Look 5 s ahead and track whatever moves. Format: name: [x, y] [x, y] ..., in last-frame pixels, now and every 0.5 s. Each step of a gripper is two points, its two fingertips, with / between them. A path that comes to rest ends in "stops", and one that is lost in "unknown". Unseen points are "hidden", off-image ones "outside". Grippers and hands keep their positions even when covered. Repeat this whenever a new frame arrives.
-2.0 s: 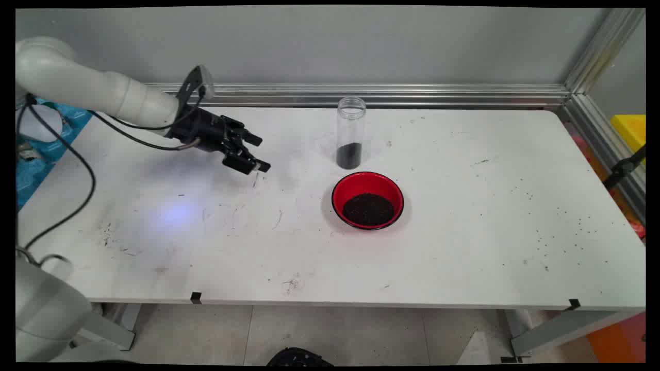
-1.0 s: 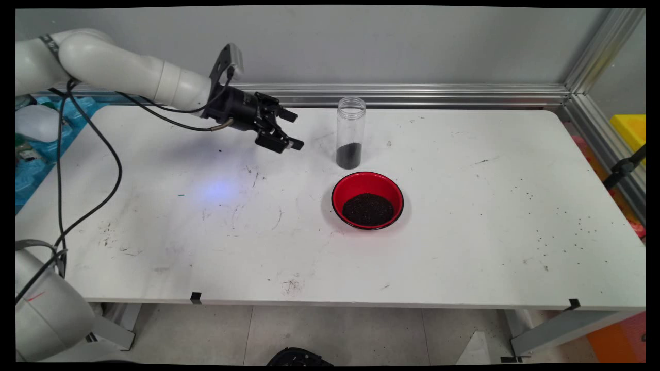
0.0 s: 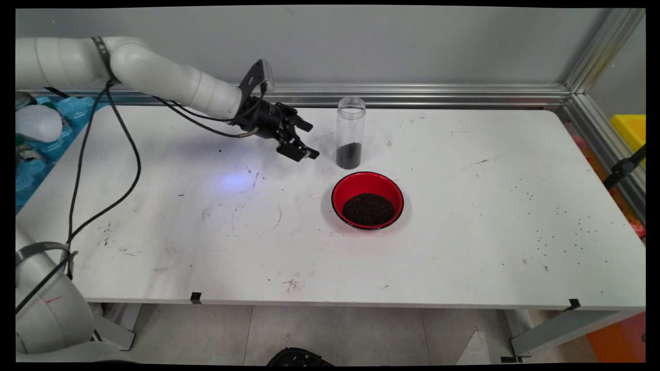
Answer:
clear plastic bottle: [351, 133] [351, 133] [351, 133] [351, 133] [351, 133] [351, 133] [347, 122] [341, 109] [336, 98] [340, 109] [345, 119]
black two-finger gripper: [318, 156]/[311, 128] [330, 160]/[323, 135] [341, 163]/[334, 139] [348, 164]/[342, 141] [354, 165]/[348, 142] [356, 164]/[350, 146] [352, 154]/[346, 135] [346, 142]/[339, 120] [342, 131]/[335, 107] [344, 134]/[343, 109] [347, 136]/[351, 110]

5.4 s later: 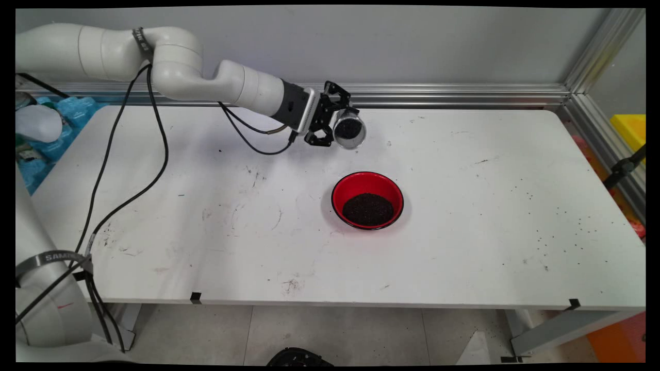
clear plastic bottle: [349, 128] [350, 133] [354, 136] [362, 137] [368, 141] [373, 144] [376, 146] [379, 146] [384, 147] [389, 147] [394, 146]
black two-finger gripper: [349, 138]/[358, 111] [352, 133]/[362, 111] [358, 128]/[368, 110] [365, 123]/[375, 107] [372, 123]/[383, 108] [379, 124]/[390, 111] [385, 124]/[395, 112] [391, 123]/[401, 113] [399, 122]/[407, 114] [406, 121]/[413, 114] [413, 120]/[419, 114]

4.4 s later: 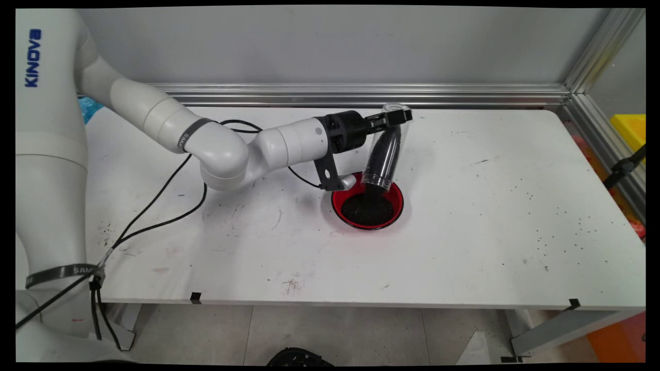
clear plastic bottle: [388, 147] [393, 146] [398, 144] [400, 142] [398, 142] [395, 142] [397, 140] [397, 137] [390, 141] [376, 140] [367, 131]
black two-finger gripper: [404, 122]/[411, 114] [412, 120]/[418, 114] [419, 118]/[425, 113] [422, 117]/[428, 111] [421, 116]/[427, 111] [420, 115]/[426, 111] [423, 114]/[429, 110] [422, 109]/[429, 105] [411, 114]/[419, 108] [389, 119]/[398, 104] [372, 121]/[384, 98]

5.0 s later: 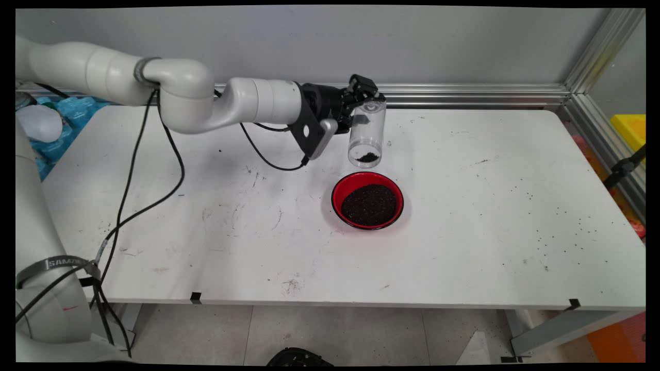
clear plastic bottle: [367, 131] [364, 114] [368, 82] [342, 63] [329, 57] [341, 73] [353, 90] [356, 114] [355, 125] [355, 131] [355, 134]
black two-finger gripper: [372, 121]/[384, 98] [366, 118]/[374, 89] [369, 107]/[372, 72] [348, 98]/[342, 68] [339, 97]/[331, 73] [351, 112]/[343, 92] [363, 127]/[354, 107] [364, 148]/[356, 129] [364, 158]/[356, 139] [364, 163]/[356, 145] [365, 166]/[357, 147]

